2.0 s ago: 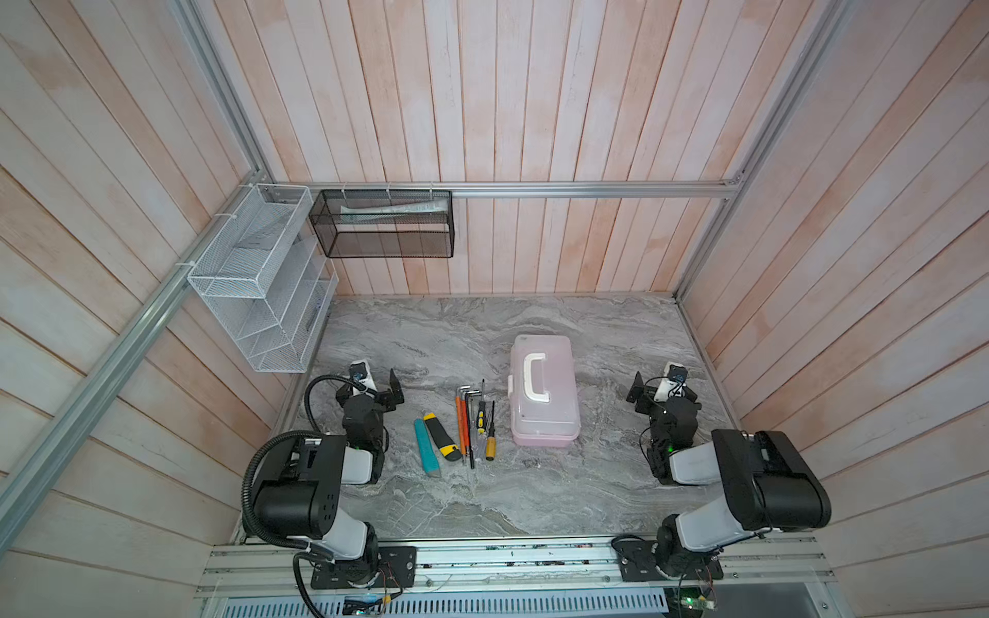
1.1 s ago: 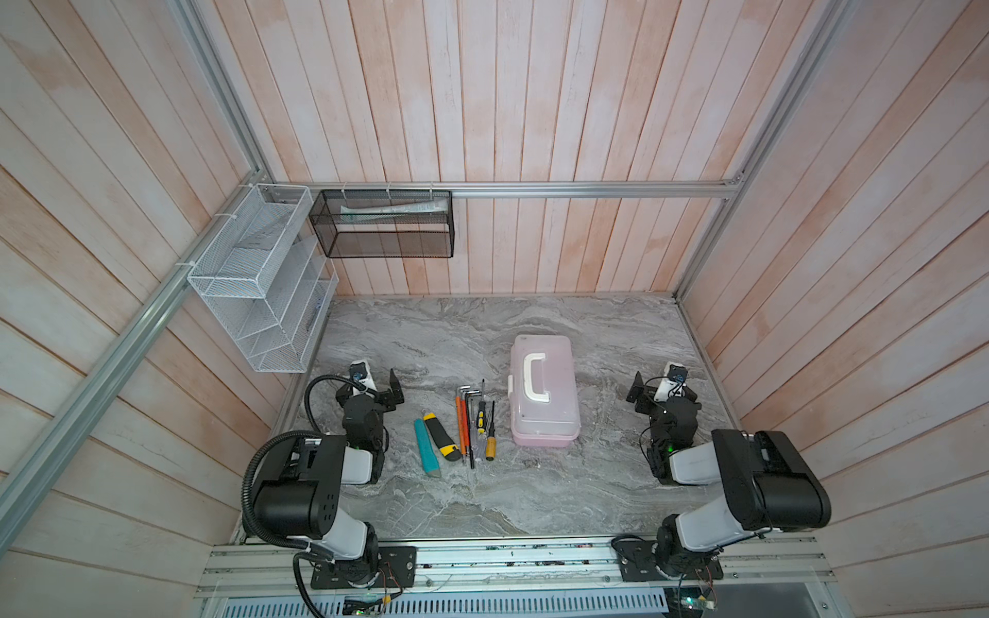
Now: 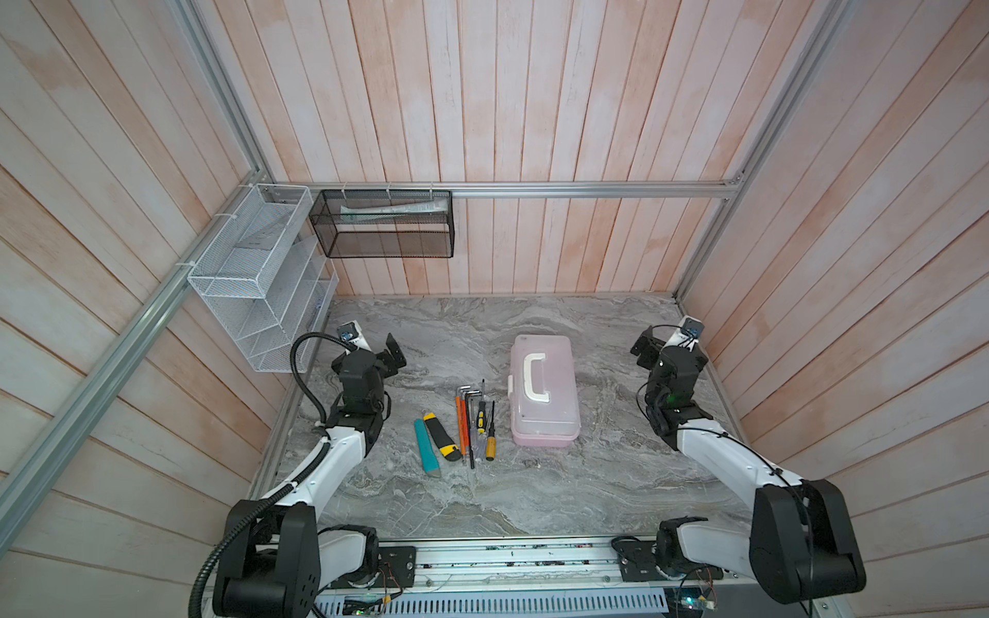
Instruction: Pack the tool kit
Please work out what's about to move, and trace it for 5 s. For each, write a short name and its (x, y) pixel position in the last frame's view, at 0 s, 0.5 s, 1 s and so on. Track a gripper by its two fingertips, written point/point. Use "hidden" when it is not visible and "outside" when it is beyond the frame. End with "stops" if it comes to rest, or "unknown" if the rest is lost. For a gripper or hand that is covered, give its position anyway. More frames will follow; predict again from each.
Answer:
robot's left gripper: (353, 348)/(391, 336) (444, 360)/(472, 357) (480, 385)/(503, 382) (490, 389)/(513, 387) (491, 385)/(514, 384) (493, 380)/(516, 379) (493, 379)/(516, 378) (493, 379)/(516, 378) (493, 378)/(516, 378) (491, 378)/(511, 376) (498, 375)/(511, 370)
robot's right gripper: (649, 327)/(689, 343) (571, 330)/(598, 336) (527, 365)/(544, 368) (517, 373)/(533, 378) (514, 370)/(528, 378) (516, 370)/(530, 376) (521, 366)/(529, 375) (516, 368)/(526, 374) (523, 367)/(527, 372) (529, 365)/(530, 367) (549, 360)/(549, 363)

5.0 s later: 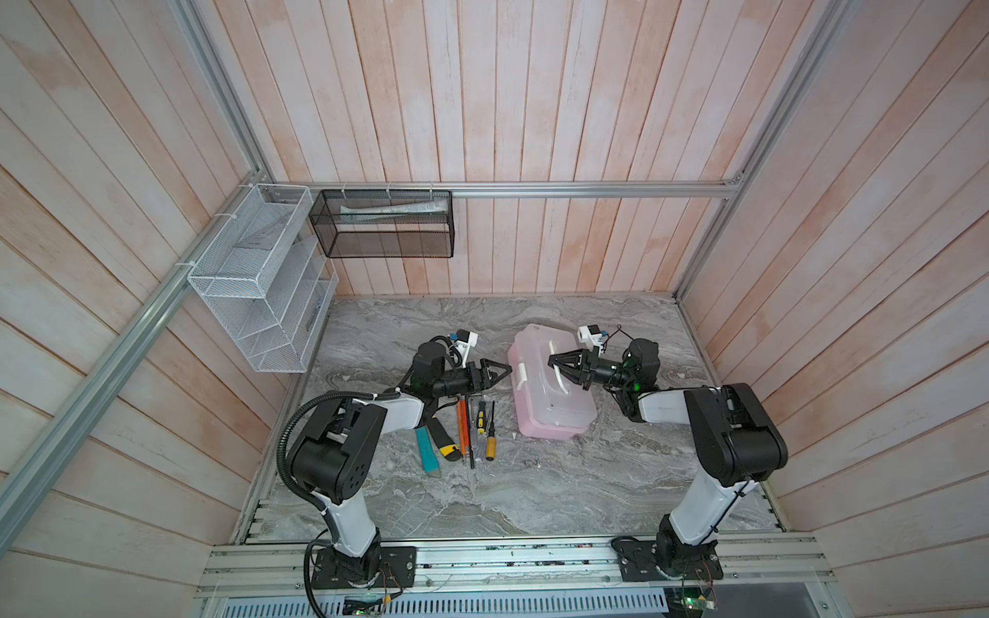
robot's left gripper: (498, 375)/(511, 370) (504, 380)/(514, 373) (513, 381)/(521, 375) (513, 378)/(515, 369) (512, 374)/(512, 365) (507, 383)/(513, 374) (514, 375)/(517, 365) (503, 360)/(506, 351) (491, 378)/(514, 375) (488, 393)/(515, 393) (493, 388)/(520, 389)
robot's right gripper: (549, 360)/(549, 363) (550, 361)/(549, 364) (549, 361)/(549, 364) (548, 362)/(548, 365) (546, 362)/(546, 364) (546, 362)/(546, 364) (545, 362)/(545, 364) (544, 356)/(545, 358) (528, 364)/(531, 365) stops

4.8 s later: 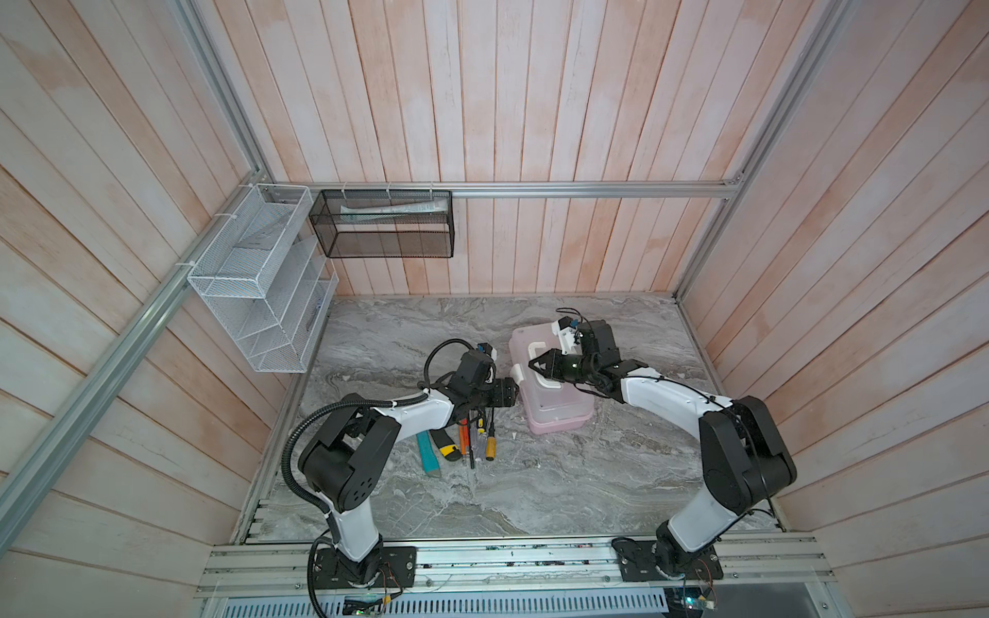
pink toolbox with clear lid: (552, 379) (553, 379) (554, 379) (555, 380) (553, 384) (550, 388) (551, 389) (554, 387) (562, 383) (573, 382) (575, 386)
robot's left gripper: (491, 389)/(518, 389) (494, 387)/(522, 388) (492, 384)/(522, 386) (470, 374)/(499, 370) (495, 358)/(521, 356) (515, 355)/(535, 352) (521, 361)/(539, 355) (528, 350)/(545, 345) (567, 330)/(585, 328) (584, 331)/(604, 331) (553, 339)/(573, 338)
robot's right gripper: (530, 365)/(534, 366) (532, 365)/(535, 366) (533, 364)/(536, 365) (532, 364)/(535, 365) (541, 364)/(542, 366) (542, 360)/(542, 363) (543, 365)/(544, 369) (561, 351)/(565, 360) (624, 361)/(629, 373) (646, 370)/(652, 384) (653, 360)/(662, 374)

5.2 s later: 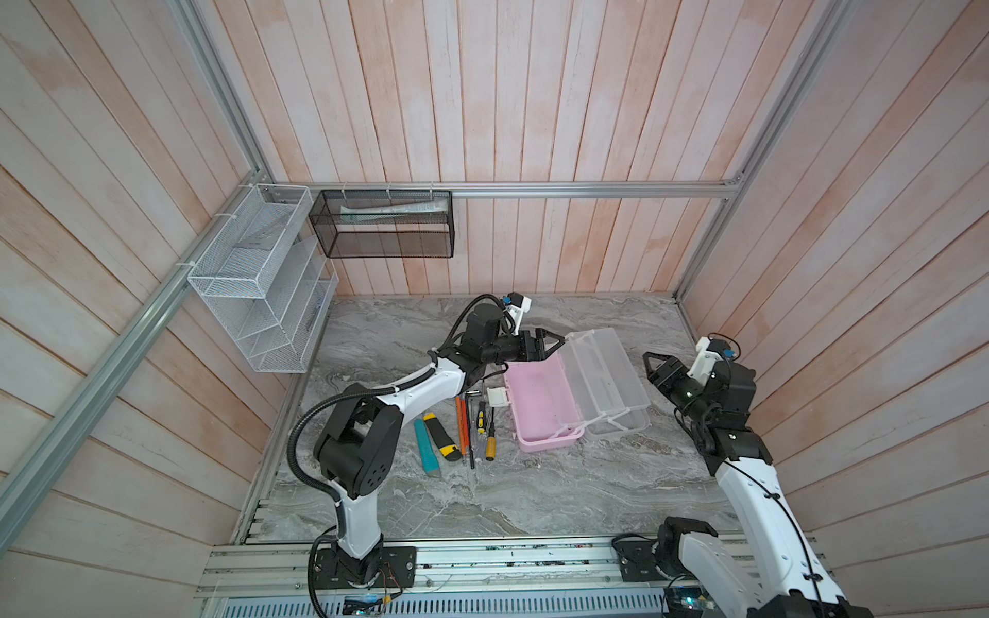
robot's left gripper: (541, 341)/(563, 341) (457, 381)/(487, 377) (451, 409)/(466, 406) (452, 411)/(462, 409) (453, 411)/(462, 410) (453, 412)/(461, 411) (450, 409)/(458, 408) (453, 412)/(463, 411) (457, 410)/(461, 410) (457, 409)/(460, 408) (465, 391)/(468, 391)
robot's right gripper: (646, 354)/(657, 366) (556, 369)/(572, 370) stops

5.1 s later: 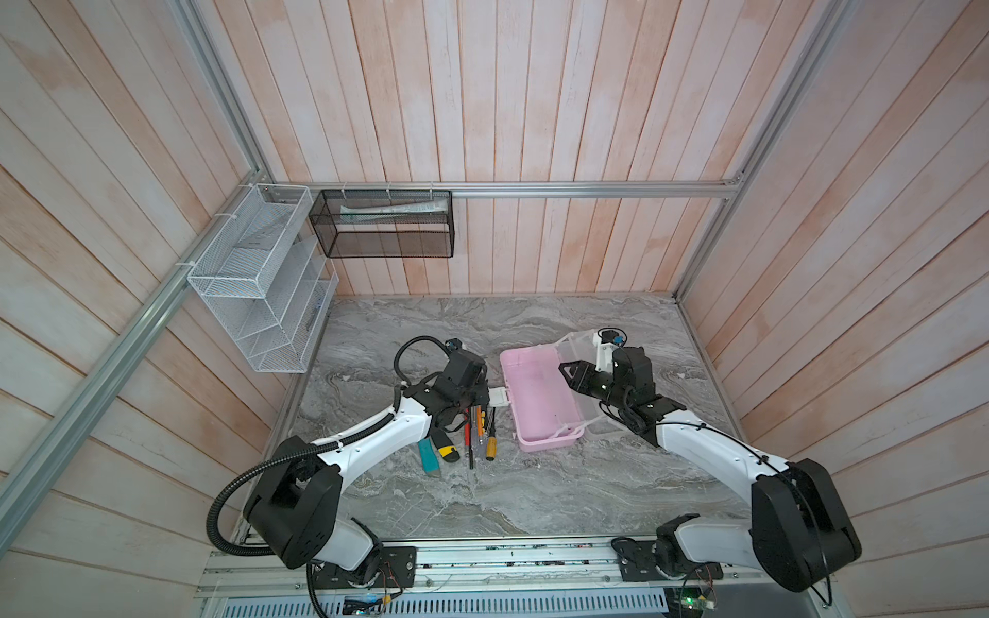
orange hex key: (477, 406) (525, 391) (531, 398) stops
robot's left gripper: (475, 385)/(478, 384) (521, 370)/(524, 369) (524, 377)/(527, 377) (521, 382)/(524, 381) (521, 383)/(526, 382) (521, 379)/(530, 378) (494, 376)/(513, 375) (461, 398)/(478, 396) (463, 408)/(473, 407) stops

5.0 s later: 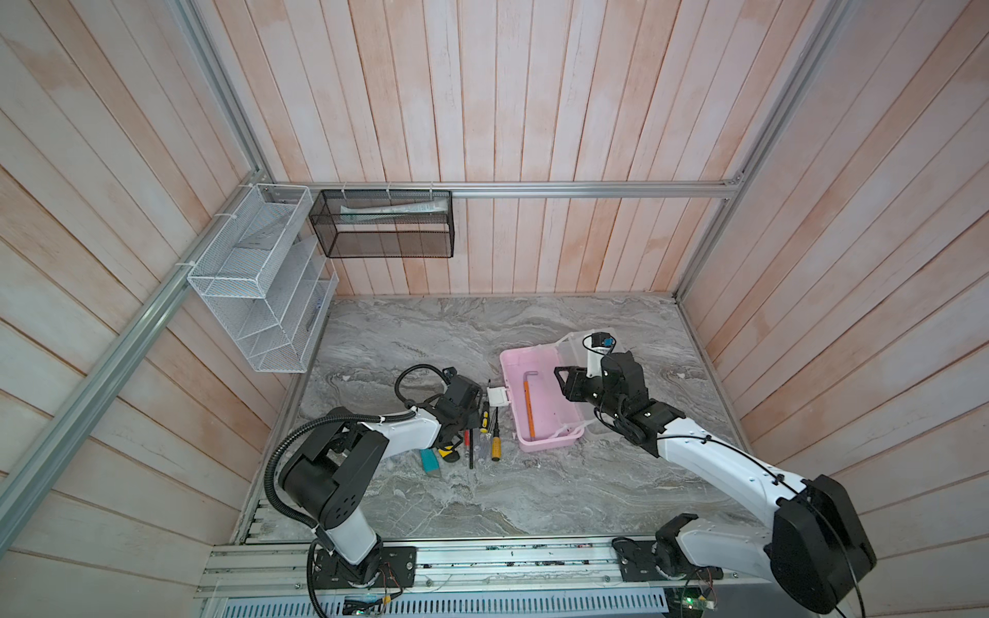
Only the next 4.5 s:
red hex key: (467, 417) (467, 417) (467, 417) (464, 415) (476, 407) (521, 396) stops
robot's left gripper: (463, 413)/(468, 412) (461, 413)/(468, 412) (462, 413)/(467, 413) (459, 415)/(462, 414) (475, 388)/(478, 387) (519, 377)/(521, 376) (524, 379)/(526, 378) (521, 380)/(528, 378) (516, 372)/(525, 371) (478, 381)/(499, 379)

